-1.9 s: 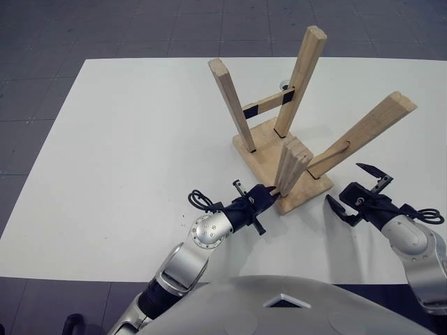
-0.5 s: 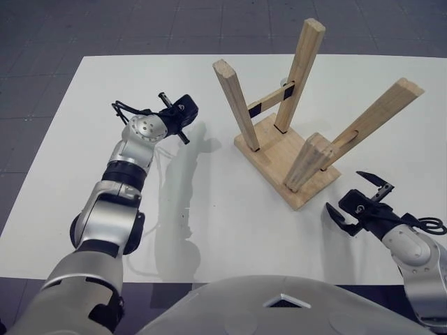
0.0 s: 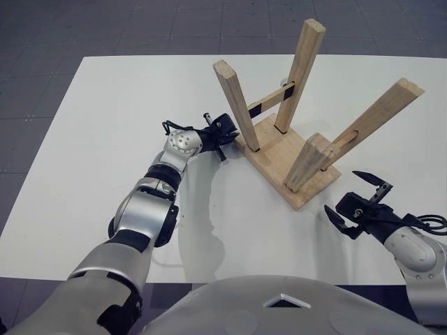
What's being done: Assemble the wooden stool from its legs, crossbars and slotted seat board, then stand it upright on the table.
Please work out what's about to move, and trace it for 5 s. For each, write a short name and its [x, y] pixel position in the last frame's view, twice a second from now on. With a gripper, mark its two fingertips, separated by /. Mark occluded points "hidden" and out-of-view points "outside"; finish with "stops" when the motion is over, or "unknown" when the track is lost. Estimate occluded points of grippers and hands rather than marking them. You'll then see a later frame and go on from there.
wooden stool: [300, 129] [305, 136] [308, 143] [302, 155] [296, 166] [292, 173] [293, 171] [293, 170] [293, 170] [294, 170] [289, 169]
left gripper: [237, 130]/[240, 133] [236, 150]/[238, 154] [234, 166]/[235, 172] [223, 171]/[224, 177] [212, 176]/[213, 183] [207, 175]/[211, 192] [211, 167]/[221, 208] [215, 158]/[230, 225] [233, 165]/[245, 228] [245, 185]/[250, 218] [243, 189]/[247, 218]
right gripper: [352, 172]/[325, 204] [361, 157]/[333, 191] [370, 146]/[340, 181] [374, 146]/[343, 180] [379, 146]/[346, 179] [383, 150]/[353, 187] [386, 160]/[365, 209] [388, 170]/[377, 231] [366, 177]/[365, 230] [349, 193]/[350, 214] [338, 193]/[339, 214]

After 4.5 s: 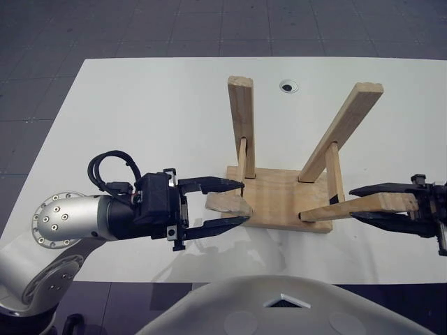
wooden stool: [294, 170] [289, 169] [284, 168] [279, 167] [279, 166] [277, 176] [277, 180] [274, 188] [275, 200] [277, 207] [278, 205]
left gripper: [245, 185]/[250, 218] [243, 189]/[247, 218] [240, 194]/[244, 219] [238, 198]/[241, 219] [237, 191]/[239, 213] [234, 182]/[235, 205] [239, 142]/[238, 158] [238, 116]/[235, 120] [238, 119]/[234, 117] [242, 135]/[239, 130] [245, 147]/[239, 136]
right gripper: [349, 193]/[350, 214] [338, 193]/[339, 214] [327, 194]/[328, 215] [318, 194]/[319, 215] [318, 188]/[318, 209] [322, 180]/[325, 200] [316, 142]/[321, 154] [306, 123]/[314, 127] [299, 129]/[306, 127] [293, 139]/[299, 134] [290, 140]/[299, 134]

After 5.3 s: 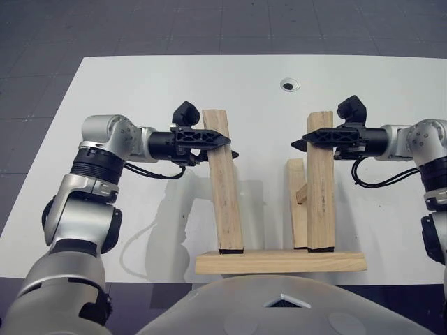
wooden stool: [278, 205] [281, 203] [284, 201] [285, 199] [285, 198] [285, 198] [285, 198] [283, 193] [276, 181] [269, 176] [267, 179]
left gripper: [240, 155]/[231, 141] [230, 162]/[219, 157] [220, 168]/[206, 173] [204, 175]/[193, 194] [191, 214]/[183, 260] [210, 222]/[206, 274] [226, 223]/[223, 270] [238, 224]/[232, 259] [242, 221]/[231, 242] [232, 211]/[223, 234] [220, 203]/[216, 227]
right gripper: [291, 144]/[302, 137] [310, 144]/[316, 140] [329, 143]/[331, 142] [355, 158]/[360, 167] [375, 208]/[371, 246] [362, 234]/[367, 288] [341, 234]/[345, 281] [320, 231]/[327, 264] [304, 226]/[319, 248] [303, 215]/[311, 237] [311, 209]/[314, 231]

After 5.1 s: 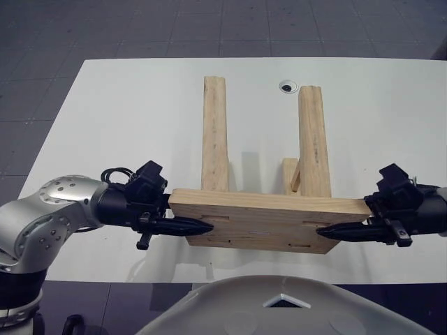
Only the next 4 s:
wooden stool: [267, 181] [271, 184] [273, 169] [270, 154] [266, 155] [267, 155] [265, 154] [263, 154] [261, 154]
left gripper: [218, 203]/[214, 228] [213, 186]/[210, 197] [214, 159]/[211, 158] [213, 134]/[211, 125] [208, 137]/[207, 107] [172, 156]/[167, 94] [142, 127]/[125, 115] [156, 131]/[148, 126] [171, 134]/[171, 138]
right gripper: [312, 210]/[316, 231] [329, 191]/[335, 200] [337, 159]/[343, 157] [334, 130]/[339, 120] [333, 134]/[337, 107] [364, 135]/[376, 85] [382, 44]/[416, 35] [339, 26]/[374, 21] [295, 7]/[331, 6]

